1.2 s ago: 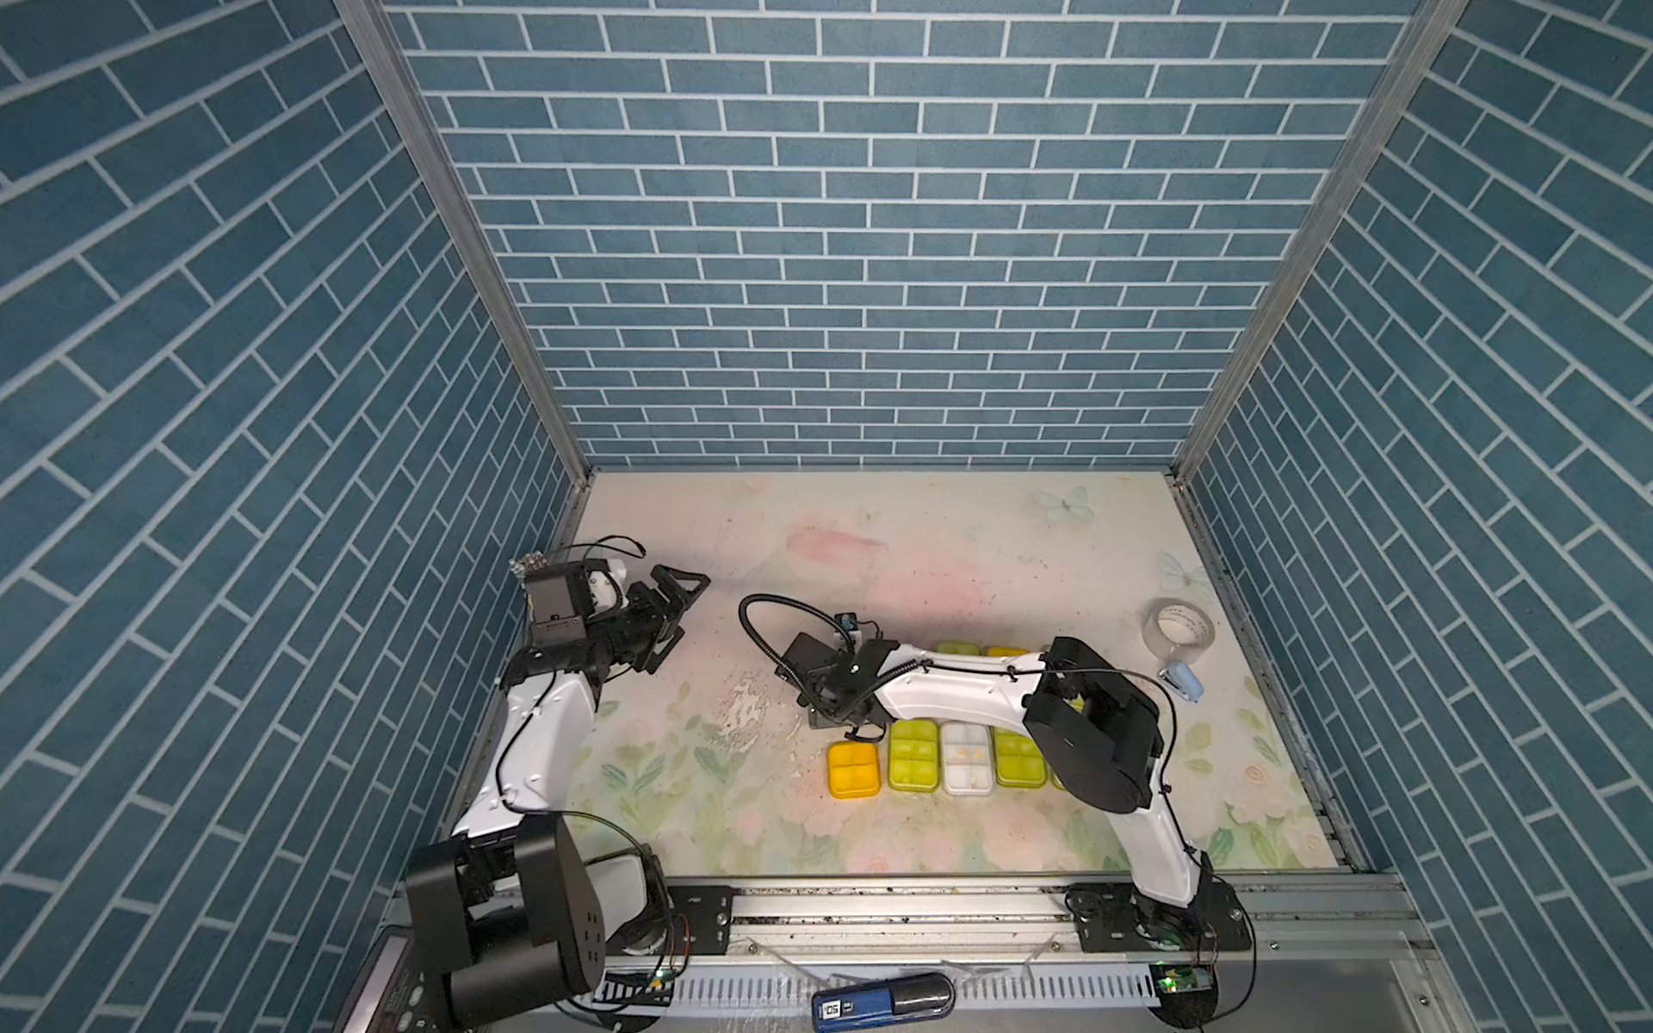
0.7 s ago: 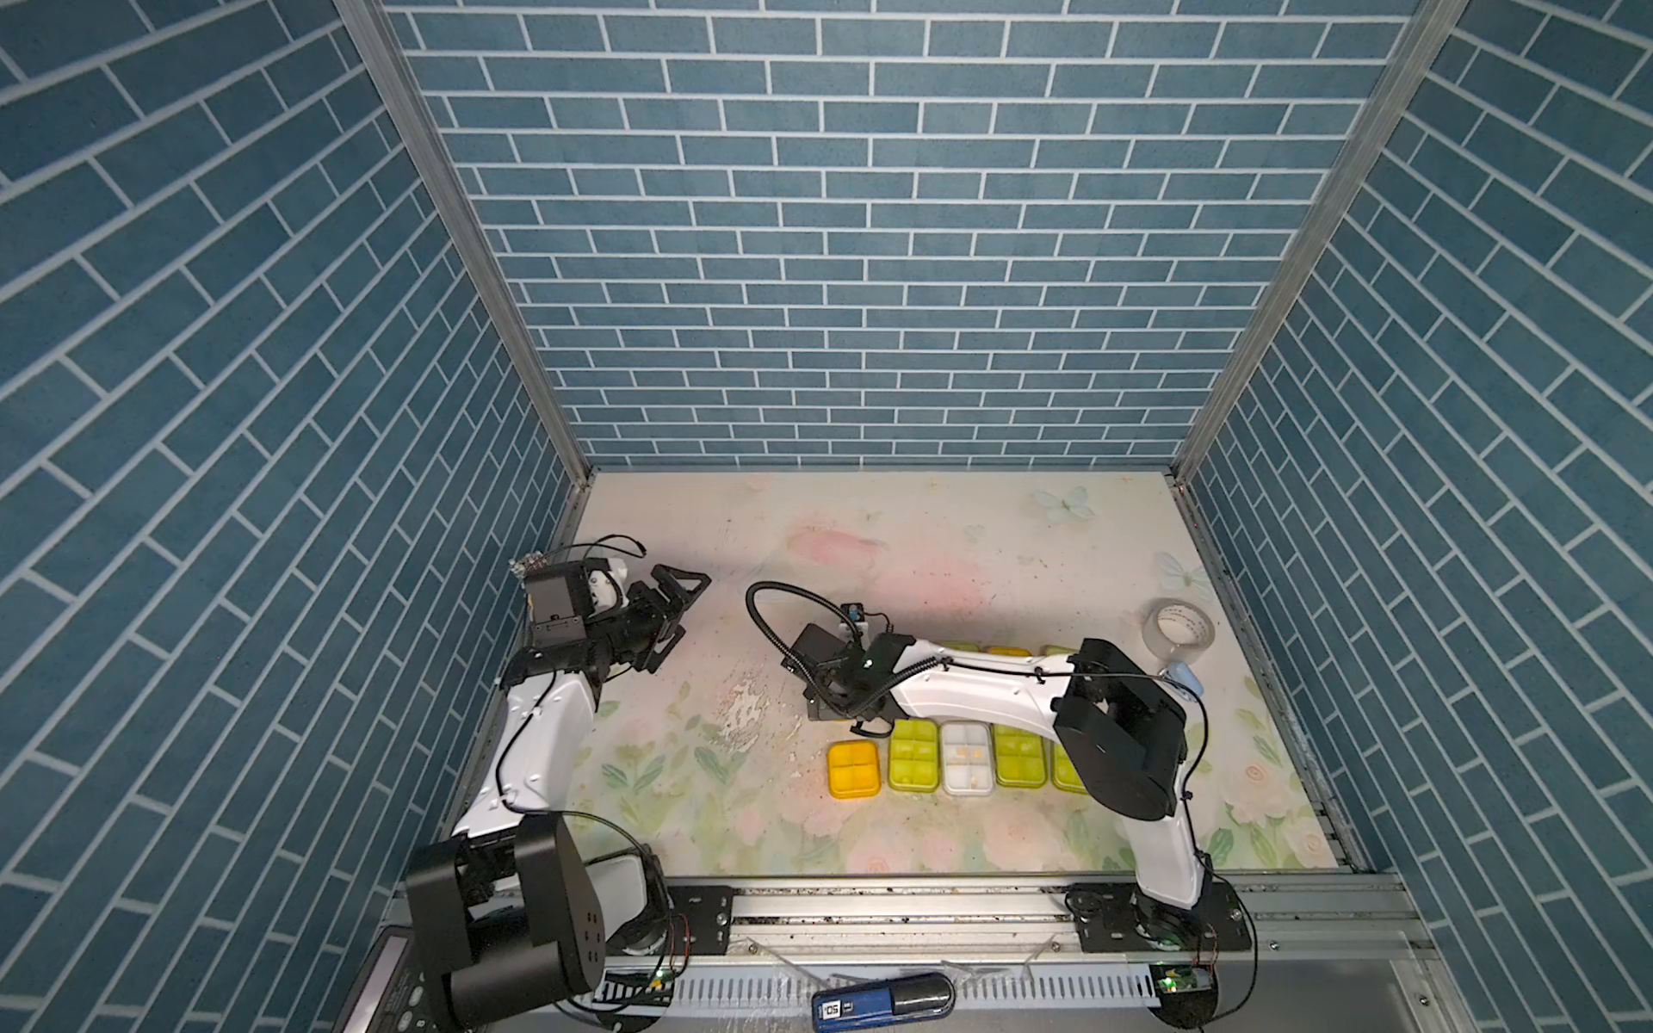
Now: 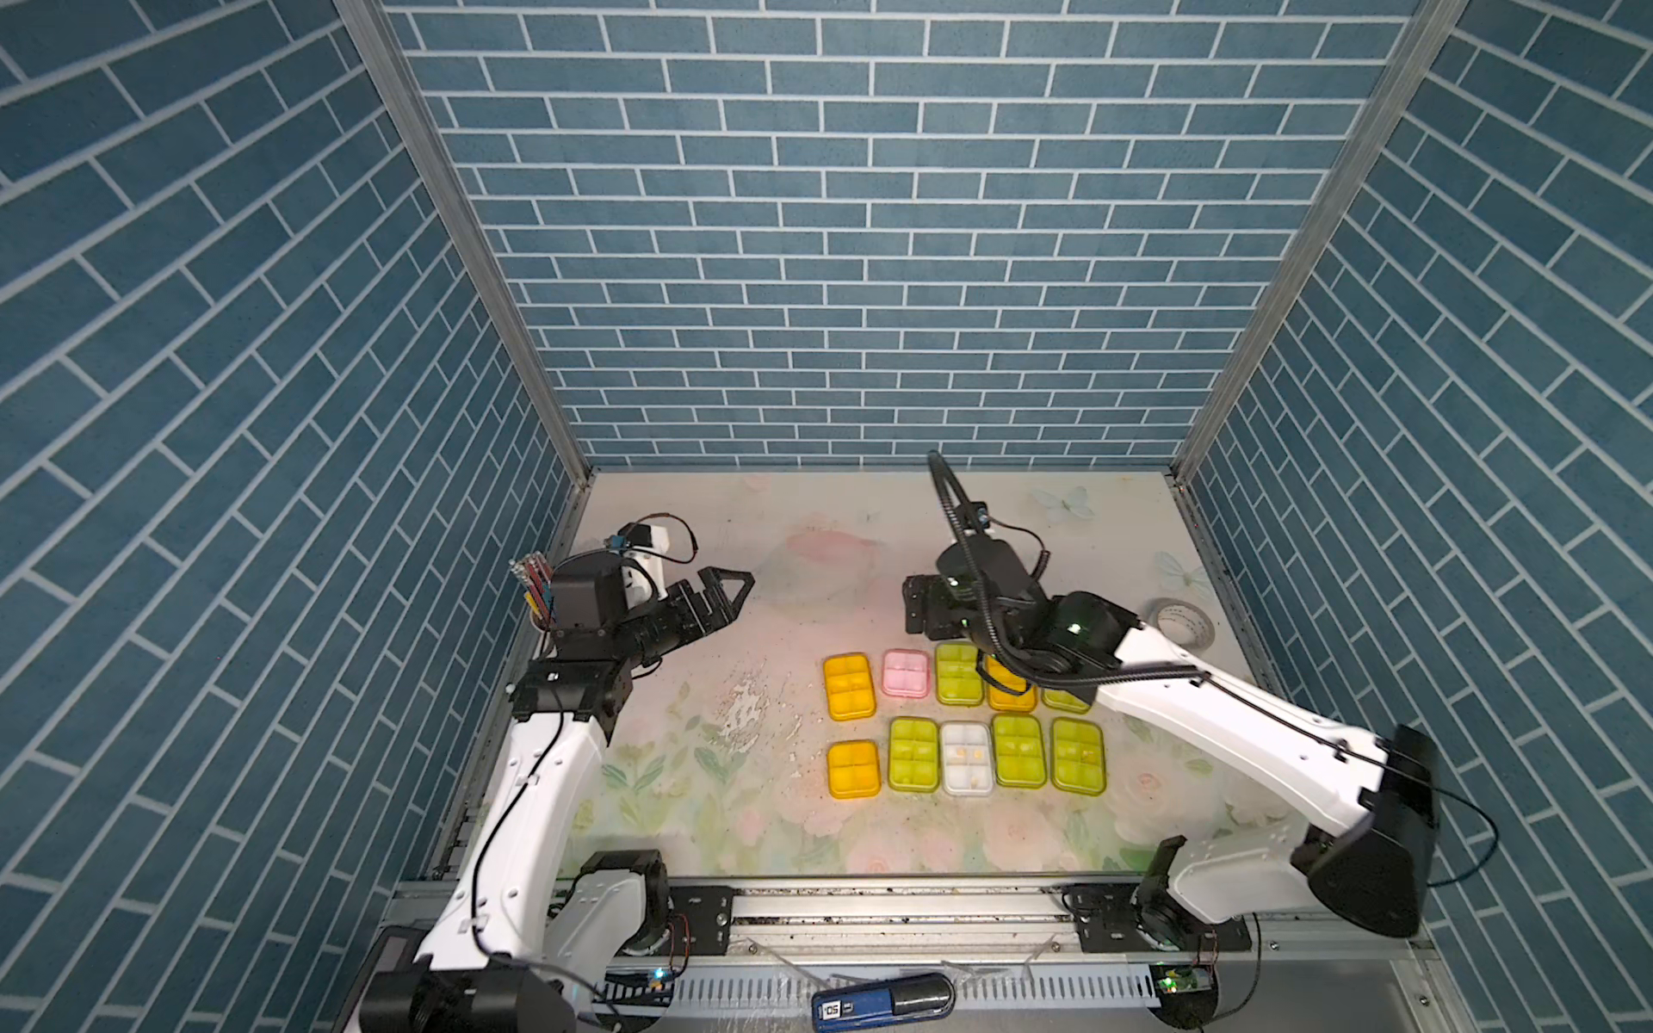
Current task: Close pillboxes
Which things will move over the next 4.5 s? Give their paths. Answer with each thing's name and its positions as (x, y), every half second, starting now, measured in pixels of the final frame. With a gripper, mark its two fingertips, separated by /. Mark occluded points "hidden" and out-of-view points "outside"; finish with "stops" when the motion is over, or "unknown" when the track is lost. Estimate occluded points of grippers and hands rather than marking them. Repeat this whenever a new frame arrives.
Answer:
robot's left gripper: (706, 602)/(752, 578) (688, 579)/(760, 576) (671, 615)/(737, 627) (639, 615)/(704, 615) stops
robot's right gripper: (903, 589)/(966, 583) (973, 610)/(1041, 587) (1067, 585)/(1139, 579) (1082, 606)/(1150, 601) (1090, 617)/(1157, 616) (1078, 635)/(1140, 633) (1084, 613)/(1147, 613) (1100, 603)/(1161, 609) stops

